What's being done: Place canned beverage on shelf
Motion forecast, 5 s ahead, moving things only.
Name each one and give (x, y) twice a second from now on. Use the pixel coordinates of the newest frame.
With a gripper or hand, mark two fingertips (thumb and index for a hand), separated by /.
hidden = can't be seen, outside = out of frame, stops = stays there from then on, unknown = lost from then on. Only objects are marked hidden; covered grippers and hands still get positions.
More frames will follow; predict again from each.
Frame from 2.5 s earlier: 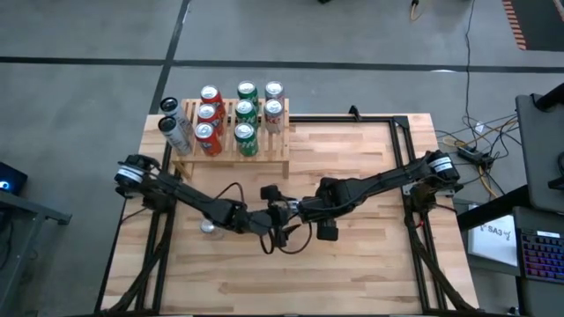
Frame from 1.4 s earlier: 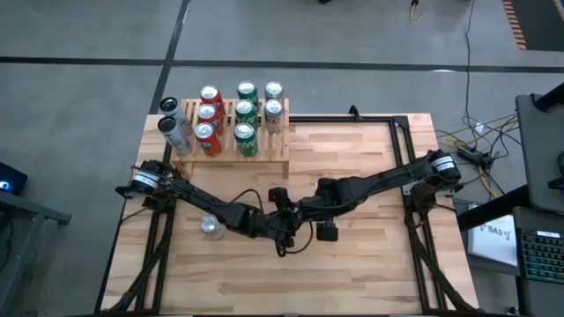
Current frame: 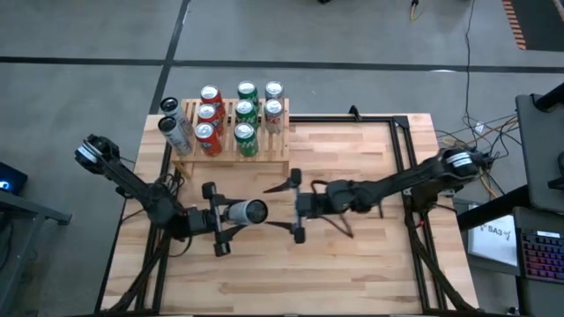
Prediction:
tall white can with black lid: (247, 212) (243, 218) (243, 220) (249, 200) (262, 176) (268, 181) (268, 193) (273, 210) (274, 224) stops
robot's left gripper: (246, 202)/(250, 221) (241, 209)/(244, 228) (242, 213)/(244, 231) (234, 196)/(243, 223) (208, 159)/(223, 178) (203, 154)/(215, 172) (223, 177)/(235, 196) (241, 202)/(251, 221) (264, 215)/(267, 234) (264, 209)/(267, 229) (265, 206)/(271, 230)
robot's right gripper: (266, 220)/(265, 192) (247, 234)/(243, 204) (232, 234)/(229, 211) (233, 208)/(235, 190) (251, 172)/(260, 157) (260, 176)/(269, 165) (257, 198)/(266, 186) (261, 212)/(269, 199) (262, 224)/(268, 210) stops

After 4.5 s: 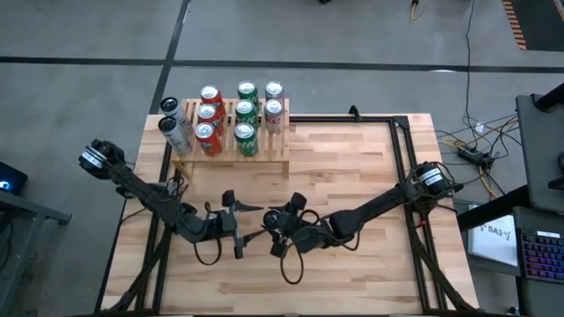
tall white can with black lid: (274, 222) (274, 225) (275, 225) (275, 225) (274, 224) (274, 222) (271, 221) (270, 222) (277, 212) (284, 202) (291, 194)
robot's left gripper: (264, 209)/(267, 229) (265, 206)/(271, 230) (271, 210)/(276, 233) (272, 213)/(276, 231) (272, 213)/(276, 229) (269, 213)/(273, 227) (267, 207)/(271, 222) (263, 215)/(261, 233) (267, 218)/(266, 237) (267, 212)/(266, 237) (261, 191)/(267, 215)
robot's right gripper: (262, 223)/(268, 209) (262, 224)/(268, 209) (263, 225)/(269, 210) (263, 229)/(268, 214) (263, 232)/(268, 213) (265, 231)/(271, 212) (273, 230)/(278, 210) (285, 241)/(285, 219) (276, 246)/(275, 225) (273, 233)/(275, 218) (293, 192)/(303, 181)

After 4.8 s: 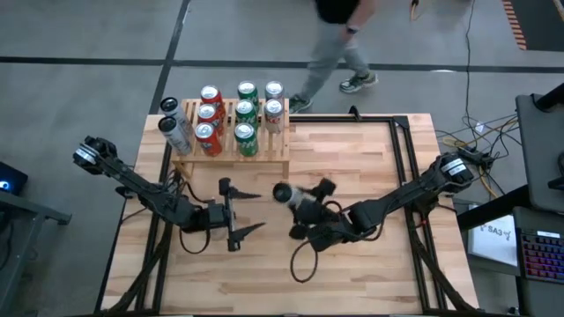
tall white can with black lid: (288, 195) (296, 191) (297, 192) (297, 194) (296, 195) (285, 203) (267, 236) (261, 253) (264, 243) (269, 224) (273, 207)
human hand on the right: (339, 38)/(341, 44) (291, 51)/(293, 56) (222, 70)/(226, 75) (149, 91)/(154, 96) (119, 125)/(127, 129) (88, 189)/(96, 189) outside outside outside outside outside
robot's left gripper: (262, 198)/(265, 223) (270, 189)/(277, 212) (282, 185)/(294, 206) (287, 184)/(300, 203) (290, 187)/(299, 202) (283, 193)/(292, 208) (265, 230)/(263, 250) (261, 247)/(254, 267) (262, 242)/(257, 262) (263, 229)/(259, 254) (255, 200)/(257, 226)
robot's right gripper: (286, 205)/(293, 191) (293, 193)/(303, 182) (292, 194)/(302, 183) (293, 195)/(303, 184) (292, 197)/(302, 186) (285, 212)/(297, 191) (288, 241)/(291, 214) (273, 264)/(270, 236) (266, 267)/(261, 239) (263, 249)/(262, 232) (276, 206)/(284, 191)

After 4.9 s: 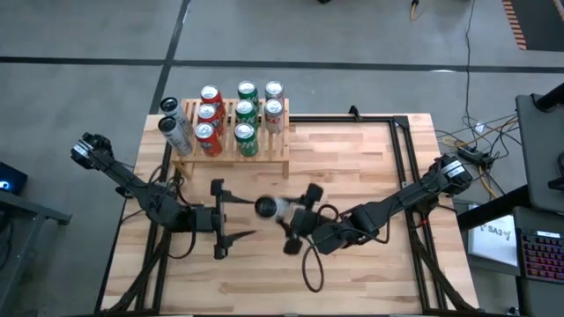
tall white can with black lid: (272, 209) (277, 200) (279, 196) (279, 196) (263, 183) (227, 167) (224, 161) (220, 156) (223, 162) (221, 159) (220, 152)
robot's left gripper: (256, 205)/(257, 231) (260, 190)/(268, 214) (270, 186)/(278, 209) (274, 184)/(282, 203) (262, 175)/(270, 191) (226, 156)/(233, 172) (212, 145)/(220, 160) (215, 145)/(224, 158) (224, 155)/(229, 172) (215, 142)/(223, 158) (215, 143)/(225, 157)
robot's right gripper: (272, 217)/(278, 202) (277, 201)/(287, 188) (277, 201)/(287, 188) (277, 201)/(287, 188) (276, 203)/(291, 181) (280, 200)/(294, 176) (271, 198)/(282, 173) (266, 184)/(276, 160) (255, 180)/(257, 153) (234, 160)/(238, 134) (236, 162)/(240, 136)

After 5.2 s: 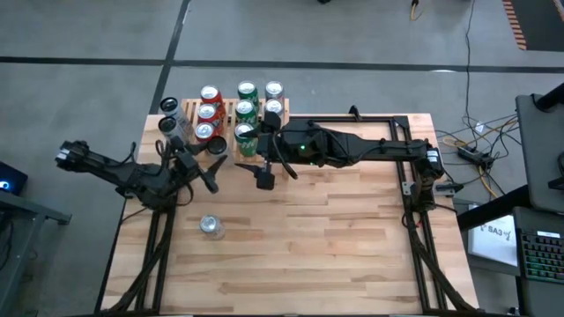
robot's left gripper: (215, 141)/(225, 154) (216, 138)/(228, 149) (216, 137)/(228, 147) (217, 136)/(230, 145) (217, 135)/(231, 144) (219, 134)/(232, 143) (216, 133)/(232, 142) (214, 131)/(231, 140) (213, 129)/(231, 138) (213, 128)/(231, 138) (208, 127)/(226, 135)
robot's right gripper: (236, 162)/(240, 137) (237, 164)/(241, 138) (238, 165)/(241, 139) (238, 165)/(241, 139) (238, 165)/(241, 140) (239, 166)/(242, 141) (239, 166)/(242, 141) (240, 167)/(243, 142) (241, 167)/(243, 143) (236, 182)/(237, 165) (226, 172)/(226, 168)

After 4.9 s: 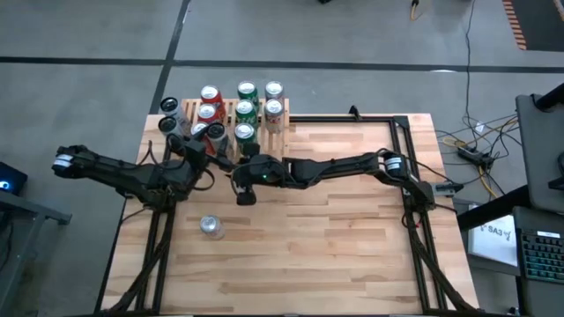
robot's left gripper: (209, 127)/(227, 135) (210, 126)/(227, 135) (210, 126)/(228, 135) (210, 122)/(228, 132) (206, 121)/(224, 135) (207, 163)/(213, 177) (219, 173)/(220, 174) (219, 156)/(219, 156) (221, 150)/(221, 150) (219, 144)/(219, 144) (219, 145)/(219, 145)
robot's right gripper: (226, 174)/(227, 168) (227, 172)/(227, 171) (226, 172)/(226, 171) (225, 168)/(225, 167) (220, 162)/(220, 162) (246, 152)/(246, 151) (242, 123)/(242, 122) (234, 113)/(234, 111) (234, 116)/(234, 115) (229, 121)/(229, 120) (232, 116)/(232, 115)

